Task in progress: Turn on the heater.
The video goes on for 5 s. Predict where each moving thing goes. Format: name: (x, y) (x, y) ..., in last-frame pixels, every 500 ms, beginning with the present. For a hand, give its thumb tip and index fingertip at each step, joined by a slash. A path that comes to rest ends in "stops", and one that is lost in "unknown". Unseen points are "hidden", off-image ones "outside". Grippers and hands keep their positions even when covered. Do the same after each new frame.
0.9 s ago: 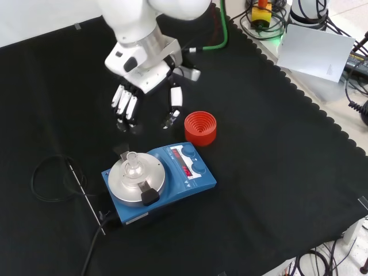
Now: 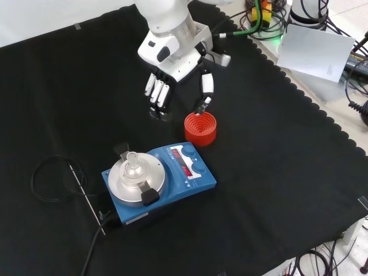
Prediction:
white and black five-fingered robot hand: (197, 113)/(166, 118) (207, 116)/(173, 126) (213, 120)/(183, 132) (216, 124)/(194, 139) (220, 132)/(199, 148) (222, 138)/(201, 156) (220, 141)/(198, 161) (219, 142)/(195, 163) (219, 141)/(195, 162) (220, 140)/(197, 161) (221, 141)/(199, 163)

